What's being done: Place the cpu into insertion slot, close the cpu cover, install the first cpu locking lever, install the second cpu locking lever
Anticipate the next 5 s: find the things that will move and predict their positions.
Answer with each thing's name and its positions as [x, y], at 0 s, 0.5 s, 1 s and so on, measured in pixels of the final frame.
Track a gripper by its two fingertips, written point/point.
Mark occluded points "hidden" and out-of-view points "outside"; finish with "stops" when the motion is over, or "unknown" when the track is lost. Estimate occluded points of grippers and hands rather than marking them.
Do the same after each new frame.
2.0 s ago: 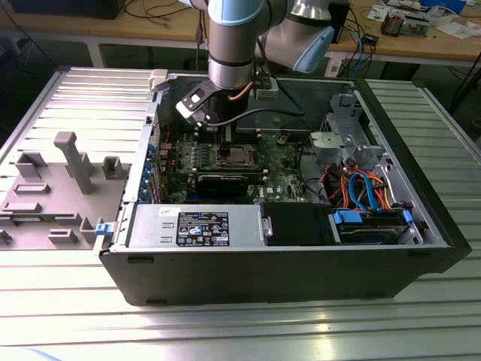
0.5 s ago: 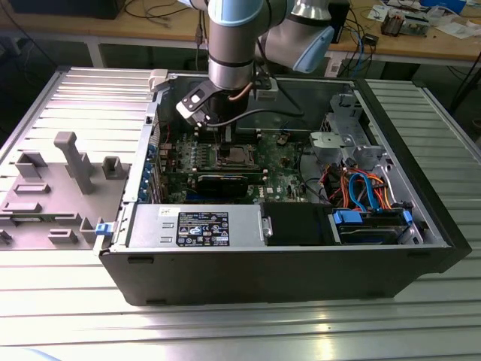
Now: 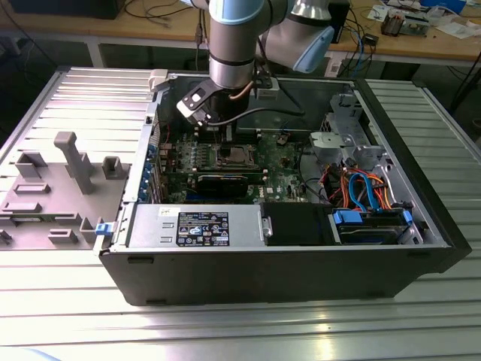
gripper: [226, 154]/[226, 154] [232, 154]/[232, 154] [236, 154]/[236, 154] stops

